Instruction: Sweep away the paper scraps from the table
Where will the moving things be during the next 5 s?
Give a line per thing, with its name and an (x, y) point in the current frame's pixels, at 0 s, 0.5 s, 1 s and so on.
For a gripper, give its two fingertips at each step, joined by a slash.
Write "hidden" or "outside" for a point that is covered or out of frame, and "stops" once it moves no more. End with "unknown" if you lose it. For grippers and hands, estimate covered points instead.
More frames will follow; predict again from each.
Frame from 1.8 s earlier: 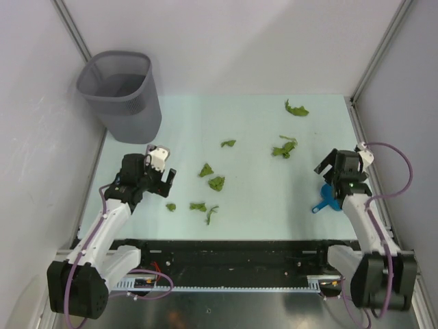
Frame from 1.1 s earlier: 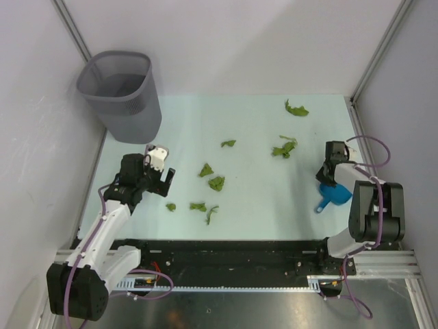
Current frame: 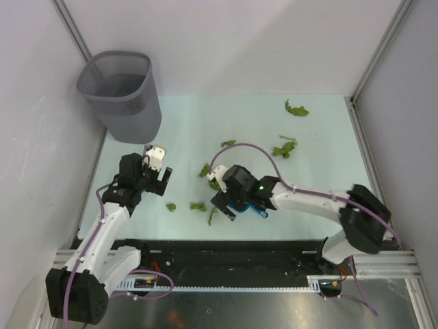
blue dustpan: (241, 204) (239, 200) (240, 197) (245, 192) (247, 189) stops
blue hand brush: hidden hidden (136, 184) (137, 183) (140, 180) (148, 173) (159, 149) (160, 122) (166, 126) (188, 148) (196, 174)
robot's left gripper: (142, 172)/(164, 182) (119, 187)/(142, 194) (118, 192)/(141, 197) (119, 198)/(140, 201) (135, 197)/(135, 197) (138, 192)/(138, 192) (149, 166)/(149, 166) (152, 148)/(152, 148) (155, 150)/(155, 150) (157, 151)/(175, 168) (189, 166)/(197, 190)
robot's right gripper: (226, 211)/(240, 193) (251, 223)/(270, 211) (256, 214)/(260, 212) (260, 210)/(263, 208) (263, 211)/(267, 209) (258, 210)/(265, 206) (248, 195)/(271, 186) (176, 138)/(197, 132) (162, 125)/(163, 124) (200, 145)/(200, 145) (193, 179)/(193, 178)

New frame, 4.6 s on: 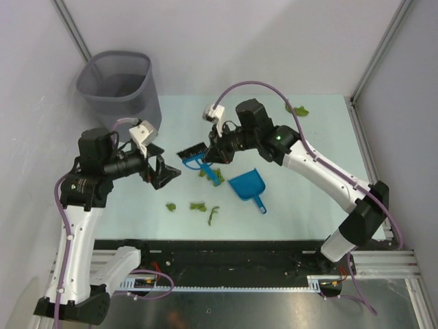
blue hand brush: (198, 161) (195, 179) (193, 169) (192, 149) (191, 144) (190, 146) (190, 147) (210, 130) (279, 132) (312, 144) (314, 147)
robot's left gripper: (165, 152)/(181, 171) (191, 174)/(195, 187) (195, 183)/(195, 184) (187, 148)/(187, 148) (187, 142)/(187, 142) (188, 146)/(188, 146) (187, 146)/(187, 146) (188, 144)/(188, 145) (184, 127)/(206, 137) (257, 182)/(277, 195) (262, 209)/(286, 214)
robot's right gripper: (202, 160)/(203, 159) (194, 179)/(194, 178) (196, 183)/(195, 182) (232, 156)/(241, 146) (212, 157)/(211, 146) (227, 159)/(224, 143) (217, 150)/(216, 143) (215, 148)/(215, 148) (298, 126)/(299, 126) (318, 149)/(319, 150) (319, 152)/(320, 152)

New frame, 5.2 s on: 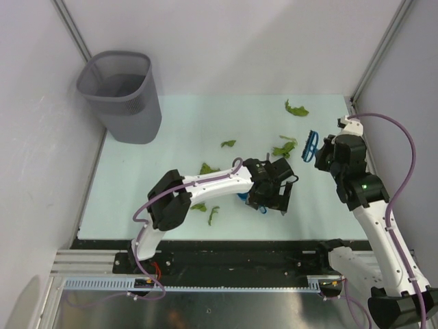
blue dustpan: (248, 188) (249, 188) hidden (272, 184) (266, 177) (217, 155) (128, 130) (124, 133) (154, 156) (175, 183) (179, 177)
blue hand brush: (314, 147) (309, 151) (307, 149) (307, 147) (305, 142) (269, 151) (172, 196) (178, 192) (200, 167) (237, 154) (226, 162)
small green paper scrap: hidden hidden hidden hidden hidden (170, 206) (170, 206) (181, 203) (196, 195) stops
robot's left gripper: (259, 209)/(283, 213) (256, 204)/(279, 208) (259, 205)/(266, 206) (259, 206)/(262, 207) (245, 198)/(248, 201) (189, 168)/(192, 170) (124, 163)/(128, 163) (119, 167)/(124, 167) (131, 182)/(135, 184) (146, 194)/(148, 198) (150, 185)/(151, 189)
robot's right gripper: (319, 153)/(319, 153) (315, 157)/(315, 157) (314, 156)/(315, 156) (315, 154)/(315, 155) (314, 154)/(314, 154) (287, 146)/(287, 146) (185, 190)/(185, 189) (182, 187)/(183, 187) (209, 160)/(209, 160) (242, 154)/(242, 154) (232, 159)/(232, 159)

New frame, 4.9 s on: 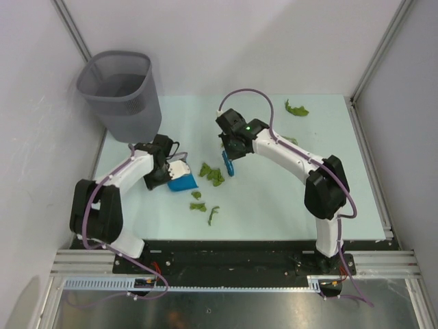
blue dustpan: (179, 178) (182, 177) (187, 173) (189, 139) (179, 97) (119, 46) (89, 42) (86, 57) (104, 73) (109, 70) (112, 46)
blue hand brush: (229, 161) (203, 167) (195, 168) (225, 148) (255, 133) (256, 143) (254, 152) (252, 159) (254, 161) (250, 166) (220, 188)
triangular green paper scrap: (206, 171) (195, 180) (188, 180) (192, 147) (184, 106) (132, 57) (106, 57) hidden hidden hidden hidden
crumpled green paper scrap: (216, 178) (204, 186) (209, 184) (215, 182) stops
small green paper scrap: (196, 195) (196, 194) (202, 193) (206, 194) stops
robot's left gripper: (150, 186)/(151, 189) (154, 185)/(155, 188) (163, 183)/(165, 186) (174, 170)/(176, 172) (169, 125)/(172, 127) (130, 81)/(134, 82) (86, 82)/(90, 83) (81, 94)/(85, 96) (94, 103)/(97, 106) (89, 94)/(91, 97) (81, 78)/(84, 80)
robot's right gripper: (232, 158)/(233, 158) (212, 163)/(212, 163) (202, 160)/(203, 160) (246, 117)/(246, 117) (262, 133)/(263, 133) (264, 143)/(264, 143) (263, 151)/(264, 151) (260, 158)/(260, 158) (262, 160)/(262, 160) (263, 163)/(263, 163) (238, 175)/(238, 175)

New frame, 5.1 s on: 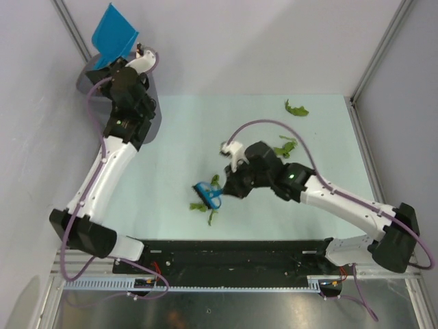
blue dustpan: (113, 39) (166, 93) (191, 159) (189, 183) (187, 194) (186, 193) (187, 192) (183, 194) (183, 194) (189, 191) (194, 185)
blue hand brush: (211, 195) (206, 220) (229, 189) (240, 177) (246, 174) (247, 175) (247, 174) (254, 171) (248, 171) (222, 164) (211, 156)
crumpled green paper scrap: (216, 182) hidden (219, 172) (220, 171) (220, 171) (220, 171) (220, 171) (220, 171) (220, 171) (212, 176) (194, 181)
small green paper scrap: (206, 194) (207, 192) (212, 178) (212, 178) (211, 178) (211, 178) (211, 178) (211, 178) (211, 178) (204, 181) (188, 185)
oblong green paper scrap: (198, 206) (200, 203) (216, 182) (218, 182) (218, 182) (218, 182) (218, 182) (218, 182) (218, 182) (211, 186) (195, 189)
thin green paper scrap: (212, 215) (212, 215) hidden (229, 191) stops
robot's left gripper: (90, 73)/(94, 76) (142, 121)/(145, 124) (165, 179)/(167, 182) (162, 207)/(164, 210) (161, 200)/(170, 215) (160, 198)/(172, 216) (164, 198)/(173, 210) (164, 207)/(165, 207) (165, 197)/(165, 198) (173, 195)/(173, 196) (178, 194)/(178, 195)
robot's right gripper: (223, 191)/(224, 191) (215, 211)/(215, 211) (239, 184)/(240, 183) (252, 170)/(252, 170) (256, 172)/(256, 172) (255, 174)/(256, 174) (256, 173)/(257, 173) (264, 169)/(265, 169) (256, 164)/(256, 164) (218, 165)/(218, 165) (218, 155)/(218, 155)

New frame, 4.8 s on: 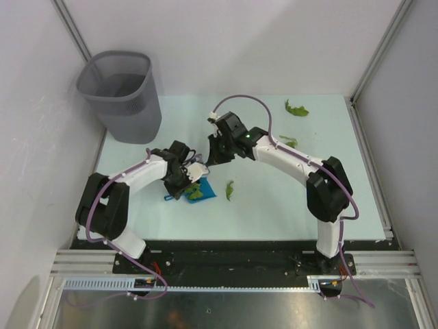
blue dustpan: (194, 191) (189, 152) (164, 100) (116, 57) (77, 46) (83, 50) (90, 53) (86, 42) (107, 35) (158, 81) (201, 133)
blue hand brush: (202, 169) (236, 139) (259, 133) (259, 149) (259, 156) (260, 159) (260, 160) (254, 164) (225, 193) (244, 178) (257, 165)
crumpled green paper scrap: (194, 186) (186, 149) (162, 100) (122, 61) (75, 55) (88, 54) hidden hidden hidden hidden hidden
small green paper scrap: (189, 190) (181, 154) (173, 122) hidden hidden (85, 58) hidden hidden hidden hidden hidden
oblong green paper scrap: (196, 194) (189, 157) (166, 109) (124, 70) (74, 59) (88, 58) hidden hidden hidden hidden hidden
thin green paper scrap: (229, 191) (229, 191) (229, 191) (229, 191) (229, 191) (229, 191) (229, 191) (229, 191) (229, 191) (247, 183) (265, 173)
robot's left gripper: (178, 197)/(178, 197) (180, 176)/(181, 177) (157, 114)/(158, 114) (114, 84)/(115, 84) (79, 76)/(80, 76) (80, 73)/(81, 74) (90, 73)/(90, 73) (76, 62)/(76, 63) (94, 56)/(94, 57) (147, 96)/(148, 96) (180, 164)/(181, 164)
robot's right gripper: (210, 163)/(210, 163) (249, 123)/(249, 123) (268, 137)/(268, 137) (267, 148)/(267, 148) (266, 156)/(266, 156) (268, 159)/(268, 159) (268, 160)/(269, 160) (268, 160)/(268, 160) (231, 190)/(231, 189) (255, 175)/(256, 175) (258, 146)/(259, 146)

